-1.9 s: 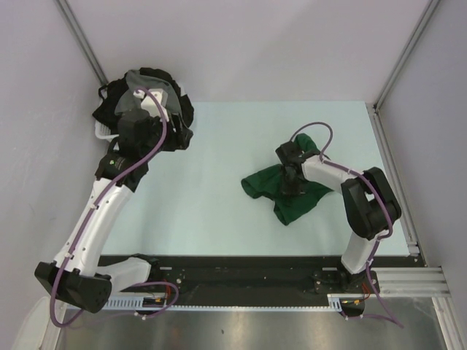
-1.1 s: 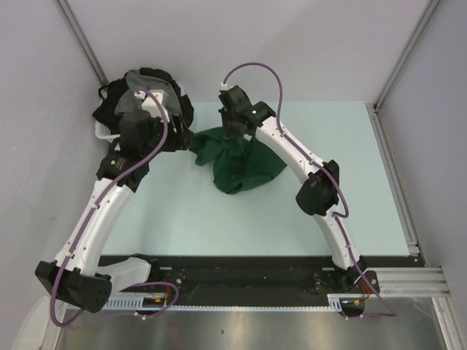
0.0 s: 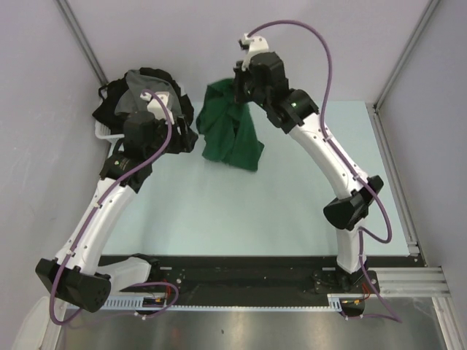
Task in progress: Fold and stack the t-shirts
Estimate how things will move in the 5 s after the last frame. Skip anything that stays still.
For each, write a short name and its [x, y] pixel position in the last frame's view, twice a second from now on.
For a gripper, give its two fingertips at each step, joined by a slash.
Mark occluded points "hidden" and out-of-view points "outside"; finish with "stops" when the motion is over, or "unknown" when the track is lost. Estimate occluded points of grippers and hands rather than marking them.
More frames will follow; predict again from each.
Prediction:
green t-shirt: [229, 128] [287, 122] [232, 154] [249, 152] [236, 162] stops
robot's left gripper: [181, 134]/[197, 135] [183, 135]/[199, 136] [185, 139]/[202, 140] [181, 130]/[198, 131] [136, 126]/[157, 122] [125, 124]/[148, 118] [139, 129]/[161, 125] [138, 131]/[160, 127] [134, 133]/[157, 130] [136, 134]/[159, 130] [138, 134]/[161, 131]
robot's right gripper: [235, 85]/[235, 85] [281, 72]/[281, 72] [201, 128]/[201, 128] [257, 112]/[257, 112] [217, 148]/[217, 148] [219, 140]/[240, 134] [266, 135]/[285, 135] [263, 147]/[281, 147] [269, 143]/[286, 143] [266, 144]/[283, 145] [266, 148]/[281, 148]

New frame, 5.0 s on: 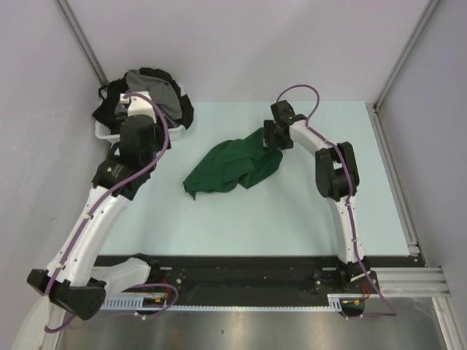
green t-shirt: [236, 164] [236, 164] [237, 164] [241, 163] [247, 161] [250, 160] [254, 160] stops
robot's left gripper: [138, 134]/[161, 131] [140, 135]/[163, 133] [149, 139]/[171, 137] [177, 157]/[196, 155] [199, 173]/[217, 173] [205, 195]/[223, 196] [213, 189]/[231, 191] [212, 191]/[229, 194] [206, 183]/[222, 186] [197, 183]/[210, 186] [201, 186]/[202, 186]
robot's right gripper: [266, 148]/[281, 148] [268, 147]/[274, 147] [271, 146]/[271, 146] [280, 140]/[280, 140] [291, 137]/[291, 137] [292, 138]/[292, 138] [308, 141]/[308, 141] stops

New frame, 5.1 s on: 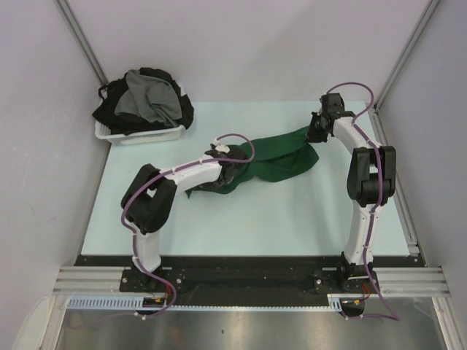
green t-shirt: [255, 160] [256, 160] [234, 123] [236, 99] [227, 75] [232, 83] [239, 96] [240, 108] [235, 167] [235, 188] [235, 194]
robot's left gripper: [201, 186]/[201, 186] [204, 160]/[204, 160] [175, 95]/[175, 95] [163, 71]/[163, 71] [141, 27]/[141, 27] [149, 39]/[149, 39] [172, 65]/[172, 65] [174, 62]/[174, 62] [154, 143]/[154, 143] [175, 193]/[175, 193] [175, 229]/[178, 228]
robot's right gripper: [306, 141]/[306, 141] [305, 130]/[305, 130] [298, 93]/[298, 93] [311, 79]/[311, 79] [312, 25]/[312, 25] [313, 46]/[313, 46] [318, 61]/[318, 61] [313, 59]/[313, 59] [313, 138]/[313, 138] [324, 190]/[324, 190] [322, 218]/[323, 218]

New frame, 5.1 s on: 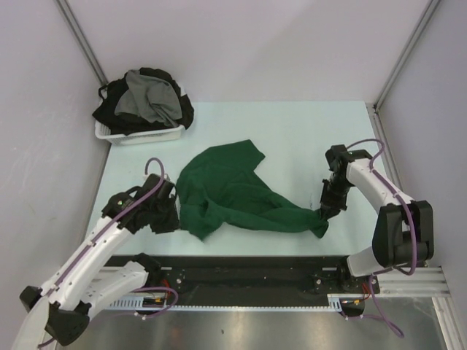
green t-shirt: [235, 195] [240, 204] [240, 205] [240, 205] [240, 205] [240, 205] [240, 205] [239, 201] [236, 193] [234, 185] [233, 183]
robot's left gripper: [174, 229]/[180, 227] [170, 207]/[184, 205] [183, 167]/[196, 164] [180, 157]/[194, 154] [179, 156]/[193, 154] [177, 157]/[191, 155] [172, 161]/[187, 159] [173, 162]/[187, 160] [180, 171]/[194, 170] [184, 175]/[199, 175] [188, 173]/[202, 174]
robot's right gripper: [322, 219]/[324, 220] [318, 191]/[334, 196] [283, 168]/[297, 170] [260, 153]/[272, 154] [255, 159]/[266, 159] [257, 158]/[267, 157] [257, 157]/[264, 157] [259, 153]/[259, 153] [246, 127]/[246, 127] [225, 106]/[226, 106] [237, 125]/[248, 123]

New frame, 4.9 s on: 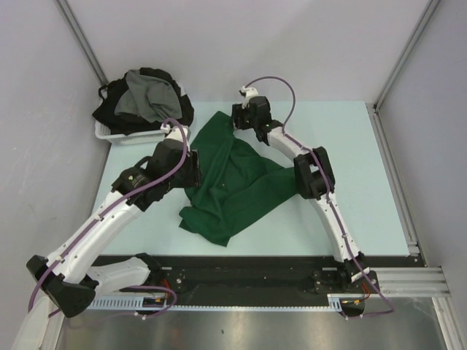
robot's left gripper: [187, 174]/[201, 175] [196, 165]/[210, 166] [198, 151]/[213, 152] [196, 149]/[217, 150] [199, 148]/[220, 150] [195, 148]/[217, 150] [194, 149]/[216, 151] [196, 150]/[218, 152] [199, 150]/[220, 152] [199, 157]/[220, 159] [197, 156]/[218, 157]
robot's right gripper: [231, 121]/[241, 119] [282, 106]/[295, 105] [299, 163]/[313, 164] [310, 183]/[326, 187] [309, 190]/[323, 196] [303, 184]/[315, 191] [300, 182]/[310, 188] [303, 179]/[306, 181] [304, 170]/[304, 170] [306, 162]/[307, 163] [308, 168]/[314, 170]

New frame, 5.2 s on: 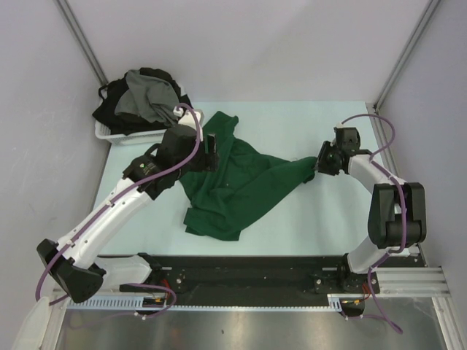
robot's left gripper: [196, 155]/[218, 157] [195, 156]/[217, 158] [194, 157]/[216, 158] [194, 157]/[216, 159] [195, 164]/[217, 166] [196, 164]/[217, 165] [193, 163]/[215, 165] [191, 163]/[213, 165] [191, 162]/[213, 164] [193, 161]/[215, 163] [196, 160]/[218, 162]
robot's right gripper: [313, 168]/[319, 170] [313, 168]/[319, 171] [315, 164]/[315, 164] [317, 150]/[317, 150] [313, 152]/[319, 154] [314, 168]/[327, 173] [314, 165]/[326, 172] [308, 161]/[318, 169] [308, 157]/[314, 162] [306, 156]/[314, 161] [304, 160]/[311, 165]

